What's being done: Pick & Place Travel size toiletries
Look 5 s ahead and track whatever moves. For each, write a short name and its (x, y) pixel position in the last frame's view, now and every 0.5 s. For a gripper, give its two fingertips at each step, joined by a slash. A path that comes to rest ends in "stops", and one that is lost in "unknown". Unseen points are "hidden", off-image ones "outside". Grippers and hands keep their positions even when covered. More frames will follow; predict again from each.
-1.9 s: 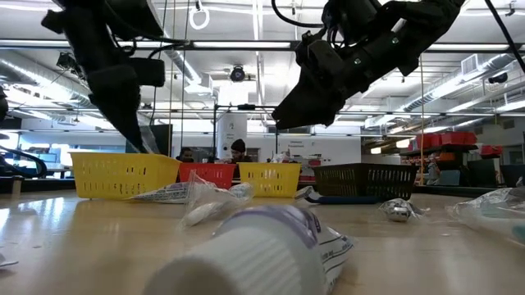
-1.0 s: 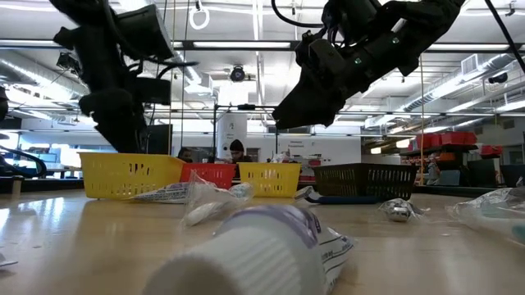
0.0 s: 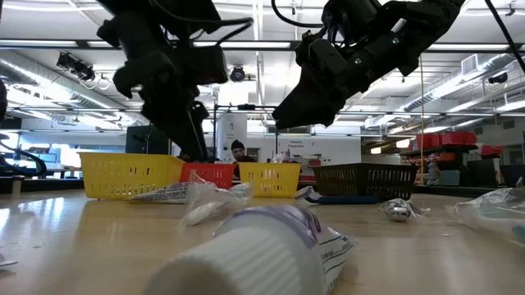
white printed toothpaste tube: (171, 193) (171, 194) (171, 194) (198, 171) (206, 137) hidden hidden hidden hidden hidden hidden
robot's left gripper: (205, 163)/(199, 161) (189, 191)/(182, 191) (187, 191)/(183, 191) (204, 174)/(202, 175) (218, 125)/(218, 126) (220, 139)/(221, 140) (217, 164)/(218, 166) (217, 151)/(218, 154) (229, 106)/(228, 104) (240, 86)/(234, 82) (239, 114)/(224, 112)
robot's right gripper: (274, 117)/(277, 126) (273, 116)/(277, 126) (274, 117)/(277, 126) (274, 117)/(277, 127) (281, 127)/(284, 135) (282, 128)/(285, 137) (282, 129)/(285, 136) (282, 129)/(285, 137) (284, 125)/(285, 136) (288, 120)/(287, 131) (293, 113)/(291, 129)

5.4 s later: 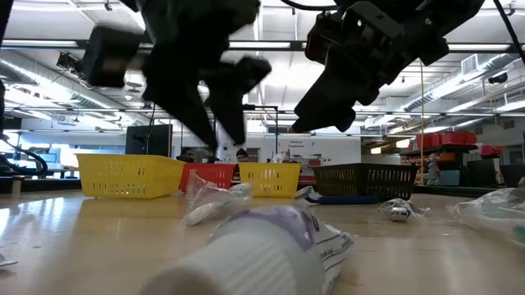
small yellow basket: (269, 179) (269, 179) (269, 179) (269, 179) (269, 179) (269, 179) (269, 179) (269, 179) (262, 179) (257, 179) (257, 179)
plastic-wrapped toothbrush: (215, 202) (217, 202) (225, 200) (218, 150) (235, 120) (252, 129) (257, 138) (262, 148) hidden hidden hidden
robot's left gripper: (236, 148)/(211, 152) (232, 212)/(202, 226) (221, 220)/(219, 221) (228, 148)/(228, 149) (247, 115)/(248, 115) (266, 113)/(268, 113) (264, 115)/(266, 114) (267, 135)/(270, 134) (256, 160)/(259, 159) (255, 161)/(262, 160) (255, 143)/(266, 141)
robot's right gripper: (297, 114)/(295, 129) (302, 112)/(299, 125) (299, 113)/(297, 126) (324, 144)/(323, 154) (316, 147)/(318, 153) (308, 143)/(315, 145) stops

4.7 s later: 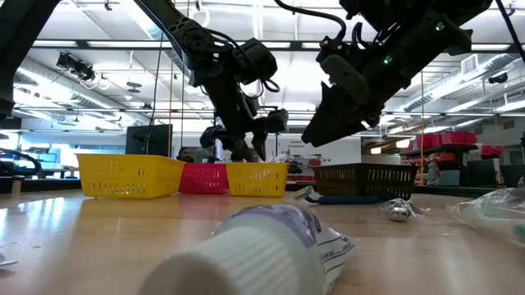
blue razor: (337, 197) (337, 197) (337, 197) (337, 197) (337, 197) (337, 197) (337, 197) (337, 198) (337, 189) (335, 148) (361, 129)
robot's left gripper: (253, 161)/(264, 159) (258, 114)/(269, 111) (229, 82)/(238, 83) (208, 104)/(208, 106) (205, 105)/(205, 103) (217, 97)/(214, 90) (215, 102)/(213, 95) stops
robot's right gripper: (304, 140)/(313, 144) (312, 147)/(313, 149) (336, 160)/(329, 163) (350, 185)/(339, 185) (339, 164)/(331, 166) (343, 188)/(333, 186) (355, 203)/(344, 202) (348, 203)/(342, 202) (338, 194)/(334, 194) (337, 148)/(336, 147) (365, 132)/(365, 130)

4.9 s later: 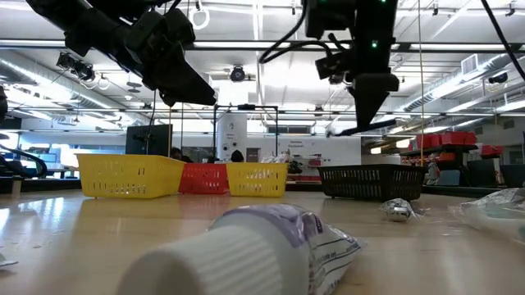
wrapped metal nail clipper: (399, 211) (399, 211) (399, 211) (399, 211) (399, 211) (399, 211) (399, 210) (373, 194) (277, 124) (239, 81) (239, 84)
robot's left gripper: (215, 102)/(213, 95) (215, 102)/(213, 95) (215, 102)/(214, 94) (215, 103)/(214, 95) (215, 103)/(215, 96) (215, 104)/(216, 95) (214, 104)/(216, 95) (214, 104)/(216, 95) (219, 97)/(220, 88) (220, 94)/(218, 87) (225, 84)/(224, 77)
robot's right gripper: (362, 130)/(362, 128) (371, 169)/(373, 168) (369, 174)/(373, 172) (344, 149)/(347, 152) (359, 106)/(341, 114) (422, 167)/(378, 169) (423, 218)/(386, 210) (402, 216)/(390, 214) (270, 113)/(270, 111) (247, 86)/(248, 87) (247, 90)/(248, 92)

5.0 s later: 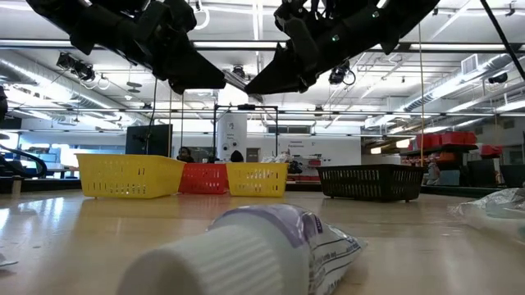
wrapped metal nail clipper: (239, 84) (237, 80) (235, 76) (235, 74) (234, 79) (211, 105) hidden hidden hidden hidden hidden
robot's left gripper: (225, 84)/(224, 77) (229, 74)/(228, 66) (231, 70)/(229, 63) (232, 66)/(230, 59) (231, 66)/(230, 64) (212, 102)/(213, 100) (148, 139)/(150, 137) (152, 146)/(156, 143) (146, 160)/(150, 158) (193, 84)/(187, 69) (188, 80)/(173, 62)
robot's right gripper: (247, 90)/(248, 92) (245, 87)/(246, 89) (244, 85)/(245, 87) (241, 79)/(242, 80) (241, 80)/(243, 82) (253, 102)/(256, 108) (257, 109)/(261, 114) (258, 109)/(261, 114) (257, 108)/(261, 114) (257, 108)/(261, 114) (255, 106)/(258, 111)

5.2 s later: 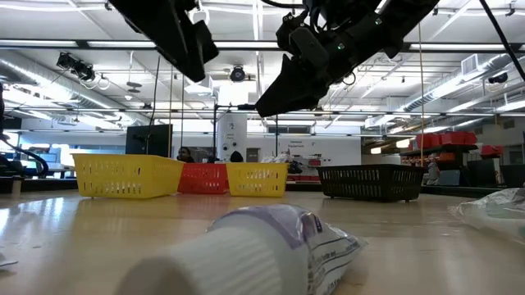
white and red toothpaste tube: (2, 260) (2, 260) (2, 260) hidden (11, 232) (46, 213) (101, 163) (159, 106) (194, 110) (205, 136) hidden
robot's left gripper: (196, 79)/(179, 60) (156, 101)/(112, 58) (6, 165)/outside outside outside (18, 239)/outside (132, 178)/(122, 182) (184, 101)/(180, 101) (198, 108)/(198, 109) (211, 144)/(213, 145) (204, 164)/(206, 165)
robot's right gripper: (257, 108)/(260, 114) (267, 121)/(273, 129) (269, 123)/(273, 129) (271, 126)/(275, 131) (271, 125)/(275, 131) (271, 126)/(275, 131) (297, 147)/(302, 153) (299, 144)/(303, 151) (290, 136)/(294, 144) stops

